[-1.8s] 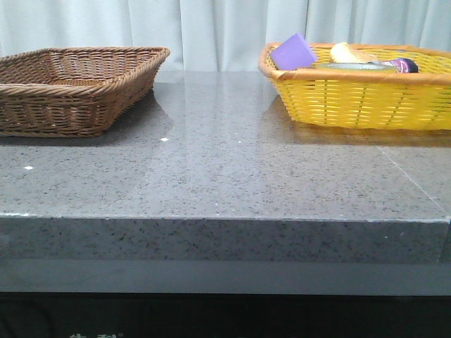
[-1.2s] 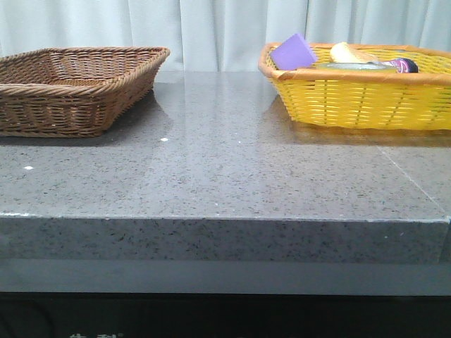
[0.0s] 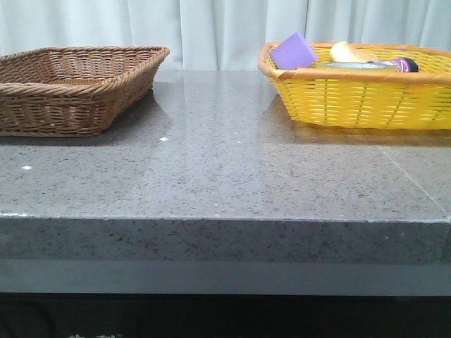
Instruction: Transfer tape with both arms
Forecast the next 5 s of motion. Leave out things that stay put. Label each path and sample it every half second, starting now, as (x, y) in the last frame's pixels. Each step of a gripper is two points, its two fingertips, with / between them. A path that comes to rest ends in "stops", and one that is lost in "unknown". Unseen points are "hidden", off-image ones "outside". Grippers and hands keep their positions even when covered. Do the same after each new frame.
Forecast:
yellow tape roll: (356, 83) (356, 83) (356, 83) (356, 83) (356, 83) (356, 83) (357, 80) (365, 64) (371, 40) hidden (191, 112)
robot's right gripper: outside outside outside outside outside (390, 39)/(429, 44) (374, 67)/(411, 71) (384, 71)/(400, 73) outside outside (217, 104)/(235, 103)

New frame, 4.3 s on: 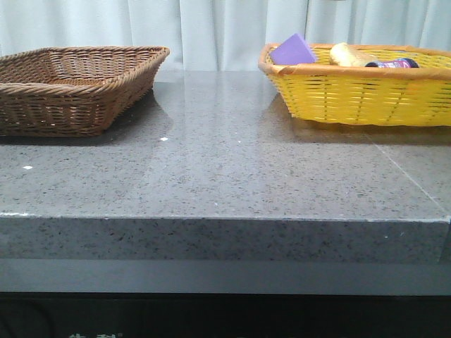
yellow tape roll: hidden (192, 93) (191, 140) (192, 142) (192, 142) (192, 142) (192, 142) (192, 142) (192, 142) (192, 142) (196, 142)
robot's left gripper: outside outside outside outside outside outside outside outside (59, 79)/(104, 68) (122, 110)/(164, 98) (142, 129)/(182, 119)
robot's right gripper: outside (222, 66)/(241, 66) (211, 105)/(236, 104) outside outside outside stops

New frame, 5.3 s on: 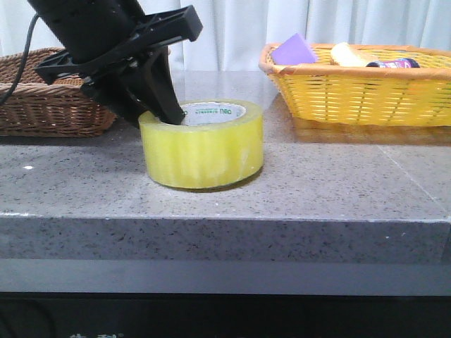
yellow tape roll: (202, 144) (206, 53) (99, 2) (41, 63) (35, 84) stops
robot's left gripper: (153, 125)/(168, 122) (156, 41)/(169, 38) outside outside/(10, 48) outside/(14, 28) outside outside stops

